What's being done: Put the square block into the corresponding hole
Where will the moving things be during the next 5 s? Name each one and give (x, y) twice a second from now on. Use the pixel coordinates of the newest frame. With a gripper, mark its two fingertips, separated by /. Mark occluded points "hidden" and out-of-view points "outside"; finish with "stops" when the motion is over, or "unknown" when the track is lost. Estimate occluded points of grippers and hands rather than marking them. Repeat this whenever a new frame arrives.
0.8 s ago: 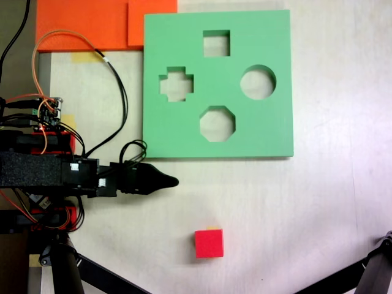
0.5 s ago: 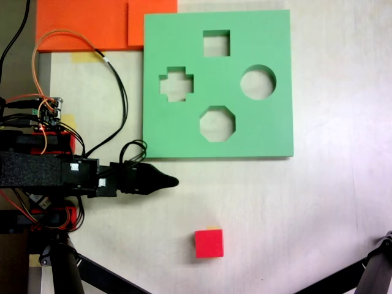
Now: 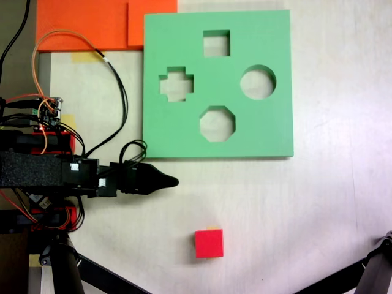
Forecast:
red square block: (209, 244) (209, 244) (209, 244) (209, 244) hidden hidden (208, 235) (197, 228) (200, 123) (202, 96) (205, 69)
black robot gripper: (178, 183)/(176, 182) (165, 219)/(161, 192) (178, 244)/(176, 204) (191, 269)/(191, 217) (202, 278)/(202, 225) (211, 277)/(209, 229) (209, 251)/(207, 223) (199, 243)/(197, 216) (199, 135)/(198, 108) (201, 107)/(200, 80) (203, 80)/(202, 53)

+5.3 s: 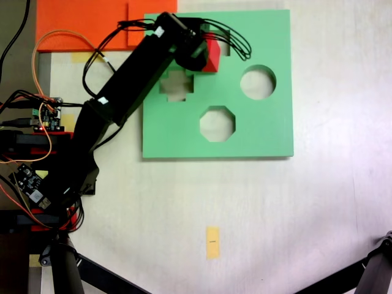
red square block: (206, 53) (213, 44) (216, 42) (218, 38) stops
black robot gripper: (204, 63)/(203, 37) (210, 56)/(209, 29) (213, 53)/(212, 27) (213, 50)/(212, 24) (210, 49)/(209, 23) (212, 58)/(213, 24) (221, 75)/(211, 35) (232, 94)/(203, 53) (244, 221)/(229, 191) (181, 188)/(178, 187) (178, 181)/(176, 180)

